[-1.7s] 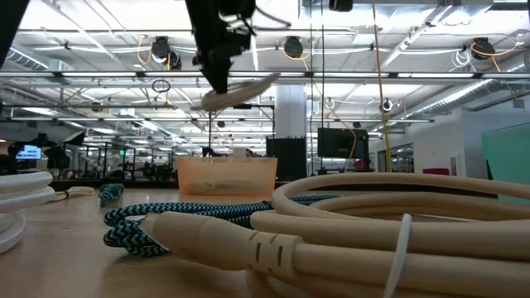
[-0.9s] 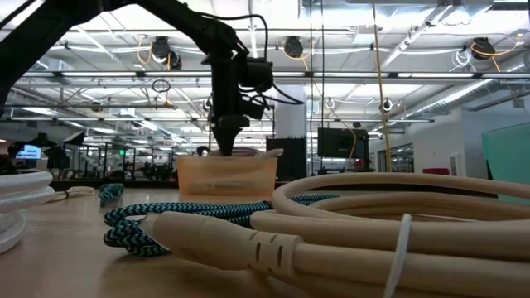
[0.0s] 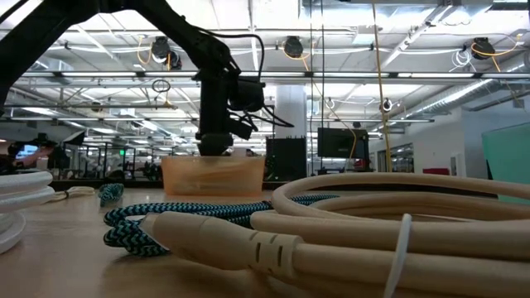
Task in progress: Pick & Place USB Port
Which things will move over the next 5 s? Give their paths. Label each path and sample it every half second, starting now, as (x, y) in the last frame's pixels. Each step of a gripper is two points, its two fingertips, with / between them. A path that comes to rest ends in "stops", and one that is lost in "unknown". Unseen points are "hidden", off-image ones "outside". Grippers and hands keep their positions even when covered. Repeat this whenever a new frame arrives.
teal braided cable bundle: (111, 194) (111, 194) (111, 194) (111, 194) (111, 194) (111, 194) (111, 194) (116, 194) (135, 171) (157, 144) hidden
robot's left gripper: (206, 178)/(206, 178) (208, 170)/(211, 173) (212, 114)/(216, 113) (163, 62)/(172, 54) (118, 89)/(138, 85) (95, 146)/(118, 144) (91, 168)/(114, 166) (100, 200)/(124, 198) (112, 195)/(114, 195) (216, 65)/(216, 65) outside
robot's right gripper: outside outside outside outside outside outside/(338, 16) outside/(338, 13) outside/(339, 13) outside/(341, 12) outside outside

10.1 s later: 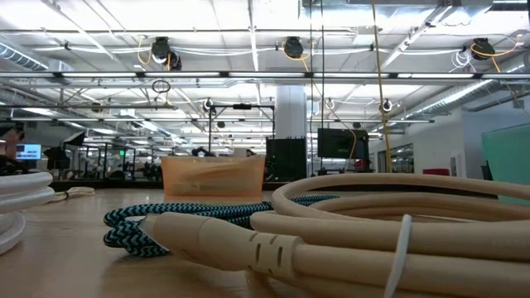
robot's left gripper: outside outside outside outside outside outside (210, 34)/(220, 22) (102, 99)/(115, 99) (54, 156)/(69, 159) (38, 184)/(54, 187) (47, 187)/(64, 189)

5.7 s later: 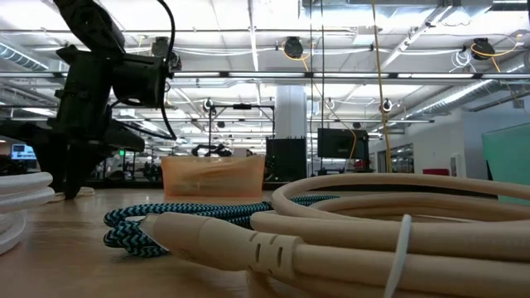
small cream cable bundle: (68, 195) (82, 176) (124, 128) (195, 46) (217, 2) hidden hidden hidden hidden hidden hidden
robot's left gripper: (46, 198)/(62, 199) (62, 198)/(64, 198) (135, 126)/(135, 126) (200, 47)/(200, 47) outside outside outside outside outside outside outside

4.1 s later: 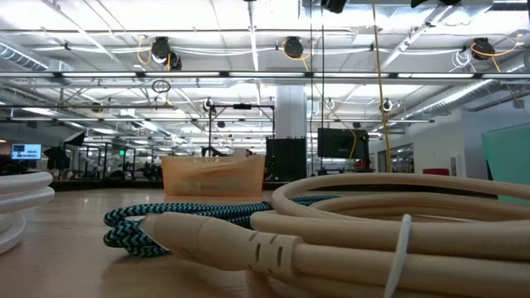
green plastic bin: (510, 163) (510, 163) (510, 163) (510, 163) (510, 163) (510, 163) (510, 163) (510, 163) (513, 163) (518, 163) (522, 163)

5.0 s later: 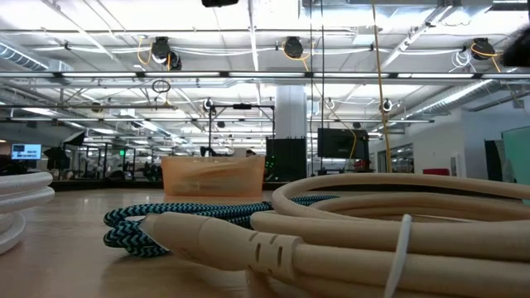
thick white USB cable coil: (15, 209) (15, 209) (15, 209) (15, 209) (15, 209) (15, 209) (15, 209) (15, 209) (23, 212) (38, 222) (43, 218)
robot's left gripper: outside outside outside outside (109, 71)/(96, 62) (51, 119)/outside (49, 155)/outside (67, 186)/outside (3, 217)/outside (28, 222)/(1, 226) (64, 151)/(17, 142)
robot's right gripper: outside (359, 2)/(361, 14) (335, 23)/(336, 33) (335, 25)/(335, 35) (336, 40)/(337, 49) (340, 45)/(340, 56) (341, 43)/(341, 54) (343, 40)/(342, 51) (345, 37)/(344, 48) (345, 36)/(344, 48) (341, 33)/(341, 44)

